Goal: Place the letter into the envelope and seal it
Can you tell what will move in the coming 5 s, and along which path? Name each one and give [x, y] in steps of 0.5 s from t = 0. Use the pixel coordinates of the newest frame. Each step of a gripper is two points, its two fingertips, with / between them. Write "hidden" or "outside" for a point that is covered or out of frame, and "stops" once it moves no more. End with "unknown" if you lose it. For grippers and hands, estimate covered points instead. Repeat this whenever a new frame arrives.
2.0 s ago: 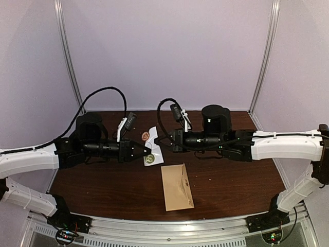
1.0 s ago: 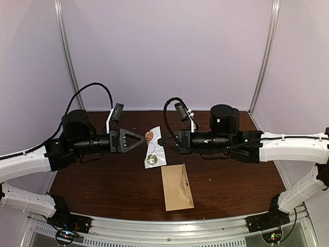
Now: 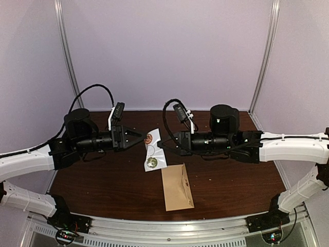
white sticker sheet: [155, 151] [155, 151] [157, 152] [167, 151] [208, 152] [216, 161] [224, 170] hidden hidden [227, 172] [227, 172]
round copper seal sticker: [148, 139] [148, 139] [148, 140] [146, 138] [145, 144] [149, 151] [153, 158] [155, 162] [157, 165] [162, 171] [172, 181]
robot's left gripper: [145, 137]/[146, 135] [145, 136]/[146, 135] [146, 137]/[146, 137] [143, 134]/[143, 134] [143, 142]/[144, 142] [148, 150]/[148, 150] [152, 156]/[152, 156] [154, 159]/[154, 159] [155, 162]/[155, 162] [162, 169]/[162, 169] [173, 181]/[173, 181]
robot's right gripper: [158, 144]/[158, 144] [158, 145]/[158, 145] [159, 146]/[159, 146] [169, 144]/[169, 144] [218, 149]/[218, 149] [232, 152]/[241, 157] [214, 164]/[216, 165] [190, 182]/[191, 182] [185, 188]/[185, 188] [185, 192]/[186, 192] [185, 192]/[186, 192]

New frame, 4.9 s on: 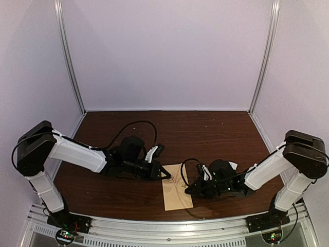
round copper seal sticker: [171, 179] [175, 185] [174, 184] stops
robot's left gripper: [170, 177]/[170, 177] [175, 182]/[175, 182] [174, 181]/[174, 181] [172, 183]/[172, 183] [172, 183]/[172, 183] [172, 183]/[172, 183] [172, 183]/[172, 183] [172, 183]/[173, 183] [166, 178]/[170, 179] [168, 180]/[168, 181] [168, 181]/[168, 181]
robot's right gripper: [185, 192]/[186, 192] [185, 192]/[186, 192] [185, 191]/[185, 191] [183, 191]/[185, 191] [180, 184]/[181, 184] [175, 183]/[175, 183] [176, 185]/[176, 185] [175, 185]/[175, 185] [175, 184]/[175, 184] [174, 184]/[174, 184] [172, 184]/[172, 184]

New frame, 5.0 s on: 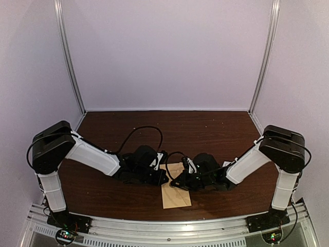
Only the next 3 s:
robot's left gripper: [168, 181]/[168, 181] [168, 180]/[168, 180] [168, 180]/[168, 180] [154, 151]/[168, 152] [109, 137]/[123, 135] [66, 142]/[81, 136] [59, 146]/[75, 142]
robot's right gripper: [172, 184]/[172, 184] [172, 186]/[172, 186] [178, 188]/[178, 188] [180, 165]/[190, 169] [209, 144]/[224, 150] [254, 132]/[269, 140] [269, 139]/[284, 147]

